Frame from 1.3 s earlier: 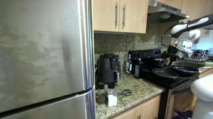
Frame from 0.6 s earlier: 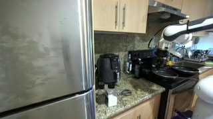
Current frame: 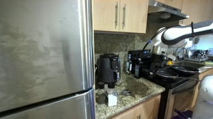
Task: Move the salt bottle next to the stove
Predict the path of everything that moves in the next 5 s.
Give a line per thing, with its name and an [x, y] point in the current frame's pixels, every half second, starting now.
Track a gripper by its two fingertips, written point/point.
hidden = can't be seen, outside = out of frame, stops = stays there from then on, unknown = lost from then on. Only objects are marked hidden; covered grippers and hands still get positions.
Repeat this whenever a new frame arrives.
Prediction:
gripper: [153, 76]/[151, 77] [147, 88]/[148, 92] [140, 83]/[141, 88] [130, 78]/[129, 83] [124, 77]/[121, 82] [120, 78]/[115, 82] [117, 80]/[112, 85] [115, 82]/[109, 86] [114, 82]/[108, 86] [114, 83]/[108, 88] [114, 85]/[108, 89]

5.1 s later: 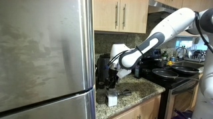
clear salt bottle with black cap: [111, 96] [114, 88] [116, 80] [120, 73] [132, 69] [136, 69] [147, 71] [146, 72] [144, 73] stops
gripper: [113, 86]/[108, 89] [112, 86]/[108, 89] [117, 74]/[112, 76] [123, 63]/[118, 63] [135, 64]/[130, 64] [140, 63]/[134, 63] [150, 66]/[145, 66] [151, 70]/[145, 69] [148, 70]/[143, 68] [148, 71]/[143, 70] [148, 69]/[141, 67]

